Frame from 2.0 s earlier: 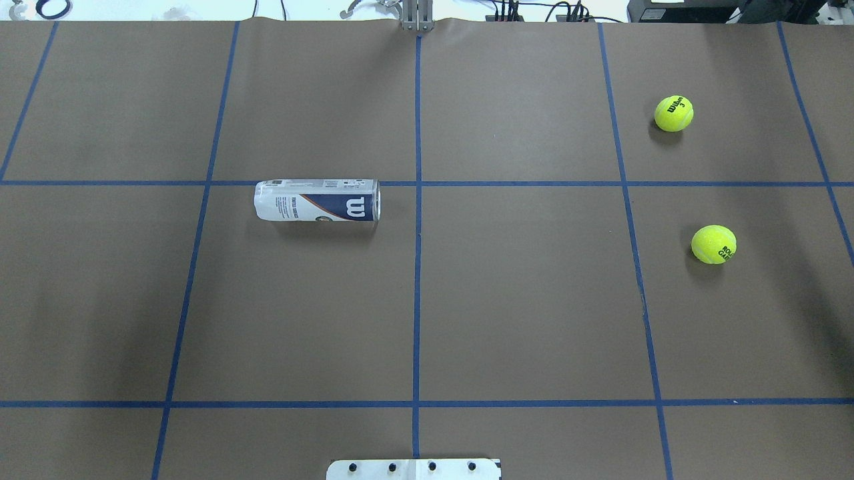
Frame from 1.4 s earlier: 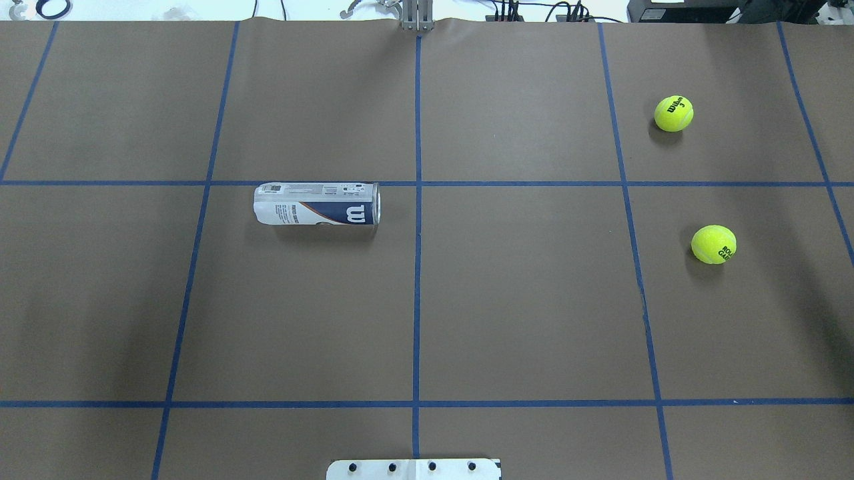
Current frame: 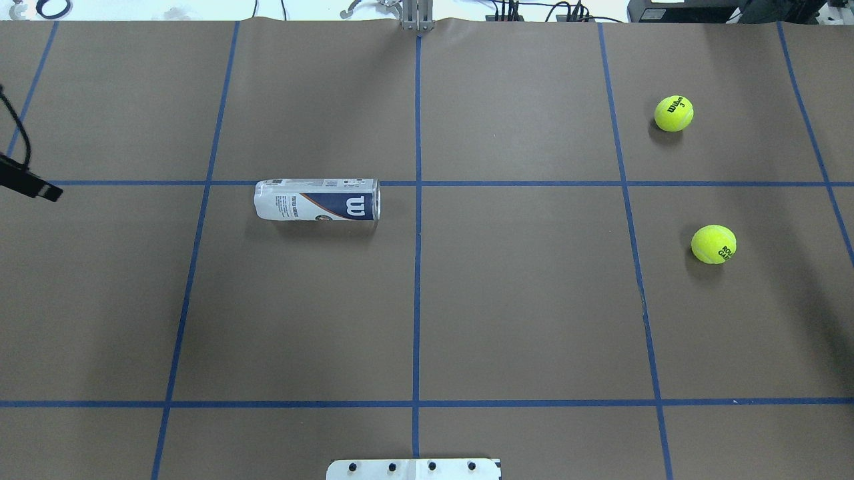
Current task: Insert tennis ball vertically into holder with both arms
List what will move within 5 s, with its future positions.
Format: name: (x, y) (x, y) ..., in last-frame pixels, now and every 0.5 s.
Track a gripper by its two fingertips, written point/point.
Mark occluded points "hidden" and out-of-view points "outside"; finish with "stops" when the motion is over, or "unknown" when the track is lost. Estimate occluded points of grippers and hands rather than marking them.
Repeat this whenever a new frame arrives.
robot's left gripper: (100, 169)/(126, 197) (241, 182)/(254, 228) (325, 164)/(338, 213) (360, 181)/(369, 233) (383, 187)/(380, 234) (385, 182)/(379, 231) (383, 174)/(378, 223) (380, 172)/(376, 219) (376, 174)/(371, 221) stops

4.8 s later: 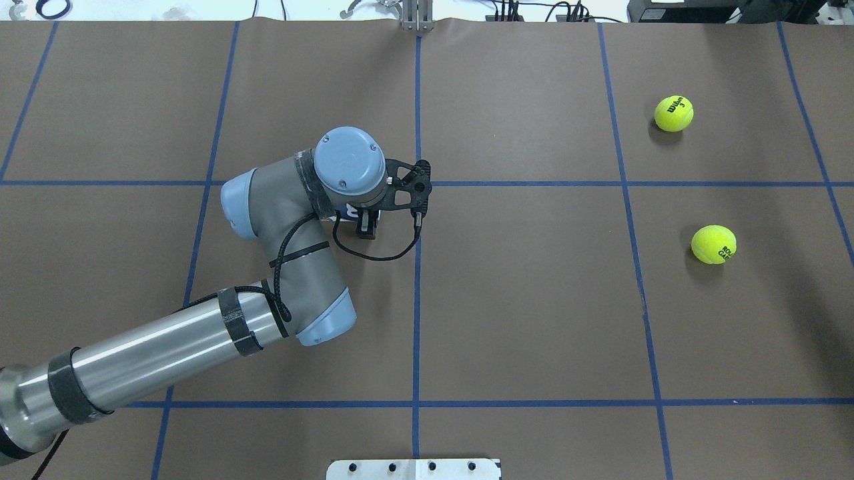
white and navy tennis ball can: (318, 200) (318, 200) (318, 197) (324, 181) (355, 165) (379, 159) (406, 172) (419, 207) (422, 228) (425, 239) (430, 245)
robot's left gripper: (374, 178)/(370, 224) (375, 178)/(371, 223) (374, 179)/(370, 219) (381, 165)/(378, 202) (402, 115)/(411, 158) (404, 100)/(428, 139) (417, 107)/(445, 144) (421, 140)/(449, 180) (421, 174)/(448, 214) (426, 190)/(453, 231) (432, 194)/(458, 234)
robot's right gripper: outside outside outside outside outside outside outside outside (844, 164)/outside (822, 169)/outside (792, 174)/(834, 163)

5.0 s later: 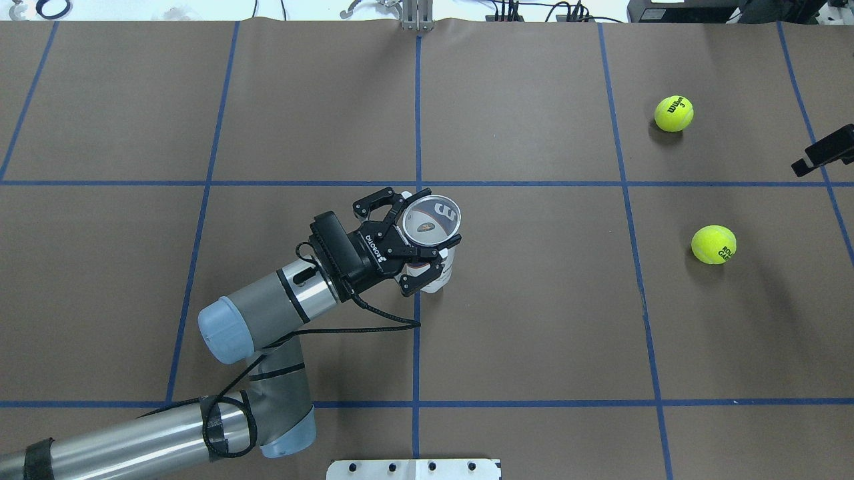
yellow Roland Garros tennis ball: (714, 244) (714, 244) (714, 244) (714, 244) (710, 242) (701, 237) (664, 216) (627, 196) (567, 186) (492, 182) (453, 195)
robot's right gripper: (794, 173)/(836, 162) (744, 204)/(788, 195) (707, 231)/(750, 219) (693, 249)/(735, 239) (691, 255)/(729, 246) (683, 248)/(713, 242) (647, 224)/(678, 221) (609, 205)/(641, 207) (549, 184)/(584, 193) (469, 177)/(508, 194) (416, 193)/(458, 210)

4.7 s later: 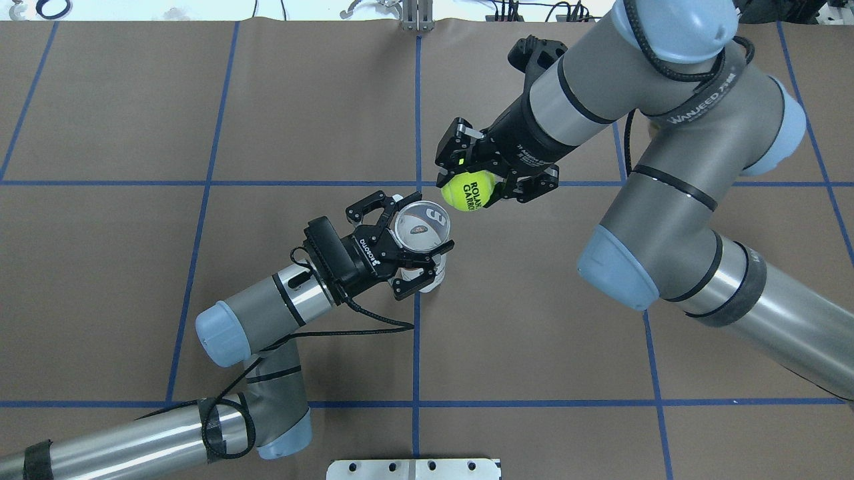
yellow Roland Garros tennis ball: (467, 187) (444, 200) (427, 211) (424, 217) (421, 224) (423, 250) (424, 264) stops
robot's right gripper: (442, 183)/(483, 201) (407, 200)/(449, 216) (399, 209)/(442, 224) (397, 211)/(441, 226) (392, 205)/(452, 226) (446, 177)/(501, 198) (565, 115)/(614, 128) (643, 85)/(690, 90) (644, 100)/(690, 103) (648, 117)/(692, 118) (648, 113)/(681, 114)

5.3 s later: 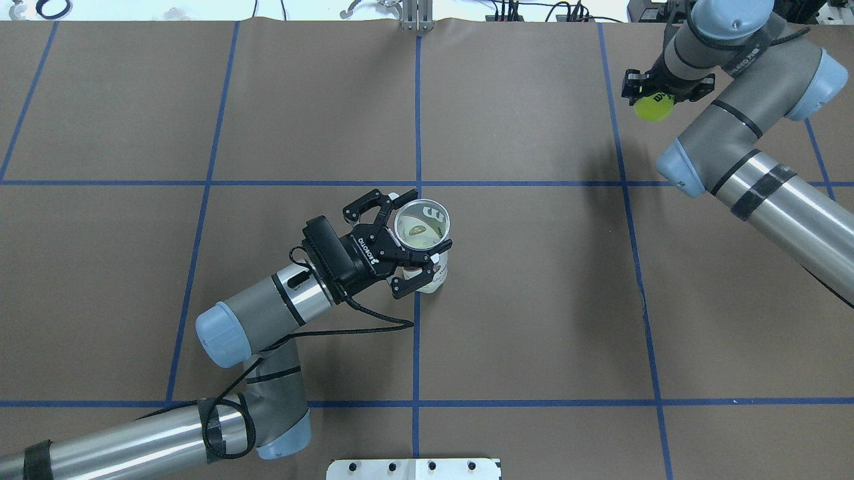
yellow Wilson tennis ball: (654, 103) (594, 120) (476, 178) (417, 214) (410, 222) (413, 223) (416, 224) (419, 233) (422, 245) stops
robot's left gripper: (418, 194)/(450, 240) (418, 194)/(450, 240) (418, 194)/(450, 239) (417, 193)/(450, 238) (418, 194)/(450, 239) (418, 195)/(450, 240) (418, 194)/(450, 240) (417, 195)/(449, 240) (417, 195)/(449, 240) (408, 192)/(442, 241) (327, 183)/(363, 240)
robot's right gripper: (630, 104)/(663, 107) (540, 123)/(577, 139) (415, 185)/(455, 208) (386, 205)/(428, 227) (388, 207)/(430, 229) (393, 208)/(434, 230) (395, 209)/(436, 230) (398, 207)/(440, 229) (393, 201)/(451, 231) (420, 185)/(476, 216) (475, 165)/(530, 192)

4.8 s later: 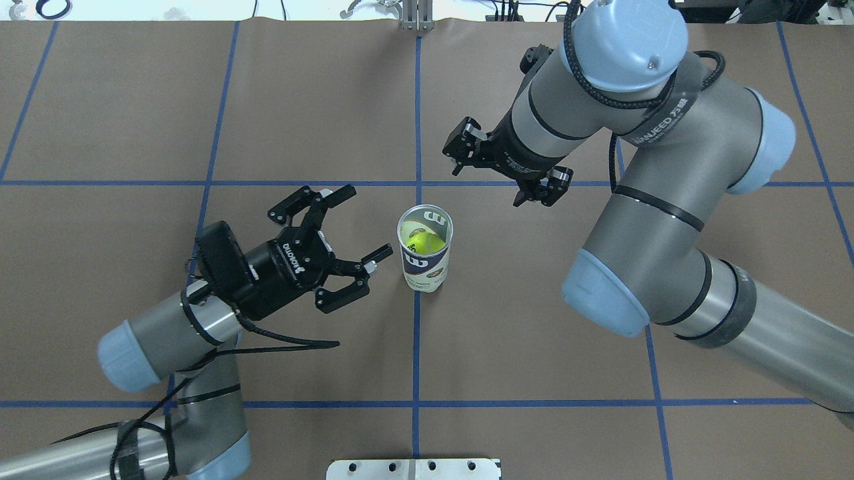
robot's left gripper: (359, 189)/(395, 243) (257, 140)/(299, 190) (172, 64)/(227, 93) (158, 41)/(218, 67) (130, 31)/(190, 58) (76, 38)/(136, 64) (2, 60)/(63, 73) outside outside outside outside
robot's right gripper: (457, 173)/(512, 201) (521, 151)/(577, 172) (592, 123)/(648, 135) (641, 97)/(697, 104) (680, 80)/(736, 84) (708, 76)/(764, 76) (764, 82)/(818, 80) (825, 96)/outside outside outside outside

